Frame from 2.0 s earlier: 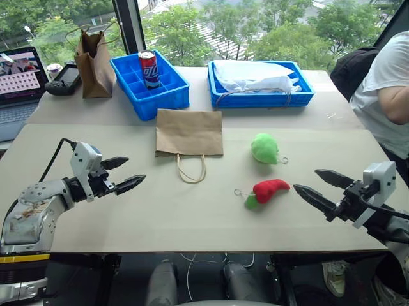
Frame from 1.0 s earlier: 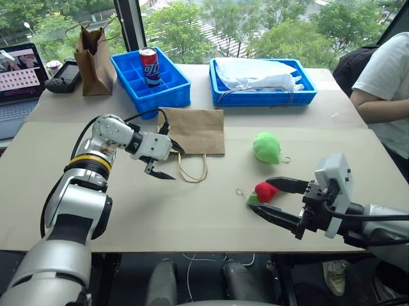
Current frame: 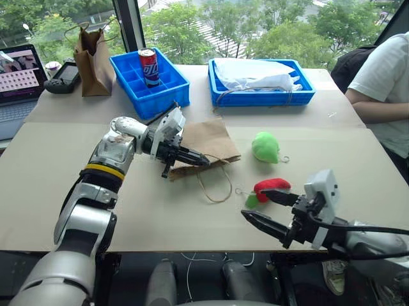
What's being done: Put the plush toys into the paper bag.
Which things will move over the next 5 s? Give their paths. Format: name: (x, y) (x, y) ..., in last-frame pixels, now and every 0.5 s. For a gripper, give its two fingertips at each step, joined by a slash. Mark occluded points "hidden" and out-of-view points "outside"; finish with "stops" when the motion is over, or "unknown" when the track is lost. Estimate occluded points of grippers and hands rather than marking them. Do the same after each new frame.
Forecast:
brown paper bag: (201, 148) (211, 172) (213, 170) (208, 154) (208, 163) (208, 154) (206, 147) (206, 146) (208, 146) (209, 146) (211, 146)
red chili plush toy: (267, 191) (267, 191) (269, 187) (265, 182) (267, 183) (270, 185) (271, 185) (271, 181) (271, 168) (270, 150) (240, 153)
left gripper: (209, 161)/(210, 164) (227, 156)/(228, 159) (235, 138)/(235, 140) (223, 84)/(224, 85) (227, 112)/(228, 114) (222, 101)/(223, 103) (221, 100)/(222, 101) (223, 106)/(224, 108) (226, 107)/(227, 109) (232, 104)/(232, 106) (233, 101)/(234, 103)
right gripper: (260, 191)/(241, 212) (234, 182)/(231, 184) (225, 175)/(222, 177) (217, 181)/(214, 183) (218, 181)/(215, 183) (224, 179)/(221, 181) (259, 167)/(253, 176) (292, 165)/(283, 184) (275, 165)/(269, 178) (272, 148)/(269, 155) (242, 151)/(241, 156)

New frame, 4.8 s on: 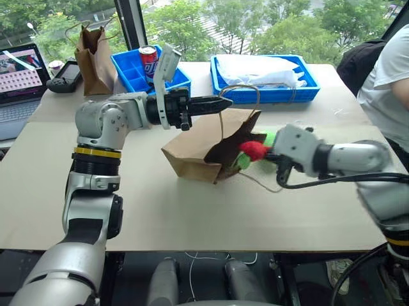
brown paper bag: (212, 145) (210, 147) (208, 143) (207, 142) (207, 144) (207, 145) (208, 145) (210, 144) (211, 143) (212, 142) (206, 137)
red chili plush toy: (254, 152) (218, 155) (208, 152) (205, 150) (204, 152) hidden hidden hidden hidden (204, 152) (198, 146)
green plush toy: (268, 146) (269, 146) (268, 146) (264, 147) (292, 121) (261, 131) (213, 152) (214, 149) (217, 146) (220, 143) (214, 139)
left gripper: (232, 101)/(233, 103) (235, 101)/(235, 103) (223, 102)/(223, 104) (218, 101)/(219, 103) (223, 101)/(224, 103) (227, 100)/(228, 102) (229, 98)/(230, 100) (228, 97)/(228, 99) (226, 97)/(227, 99) (224, 97)/(225, 99) (215, 92)/(216, 94)
right gripper: (258, 150)/(256, 154) (219, 152)/(219, 157) (302, 111)/(280, 120) (273, 134)/(264, 143) (295, 119)/(290, 124) (263, 128)/(260, 134) (213, 148)/(212, 154) (226, 155)/(223, 162) (244, 165)/(241, 169) (261, 175)/(258, 176) (256, 119)/(252, 120)

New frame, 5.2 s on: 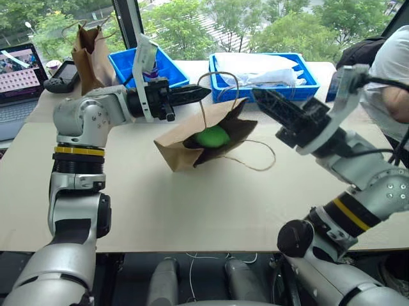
brown paper bag: (203, 135) (205, 135) (205, 134) (203, 133) (240, 152) (215, 142) (212, 144) (213, 144) (214, 144) (212, 144) (217, 140)
green plush toy: (212, 136) (214, 136) (213, 136) (212, 134) hidden (217, 138) (214, 145) (215, 145) hidden hidden hidden
left gripper: (211, 89)/(212, 91) (210, 90)/(211, 92) (213, 91)/(213, 93) (215, 92)/(215, 94) (212, 87)/(213, 89) (217, 93)/(218, 95) (204, 98)/(212, 104) (162, 129)/(168, 147) (181, 136)/(192, 157) (192, 140)/(204, 154) (194, 138)/(197, 140)
right gripper: (255, 89)/(252, 91) (256, 91)/(252, 95) (262, 113)/(259, 120) (265, 129)/(263, 136) (255, 55)/(251, 59) (255, 86)/(253, 90) (258, 100)/(257, 112) (262, 158)/(247, 168) (219, 153)/(216, 154) (204, 149)/(201, 151) (224, 156)/(220, 159)

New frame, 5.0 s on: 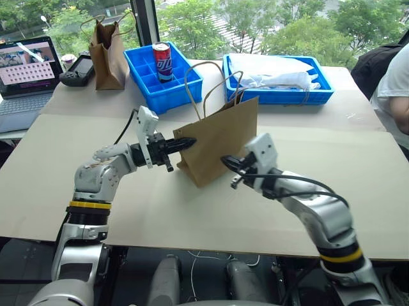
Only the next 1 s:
brown paper bag: (217, 140) (238, 159) (233, 170)
left gripper: (194, 138)/(197, 140) (203, 147)/(204, 149) (197, 153)/(200, 168)
right gripper: (224, 156)/(220, 159) (295, 198)/(292, 200) (311, 190)/(307, 192)

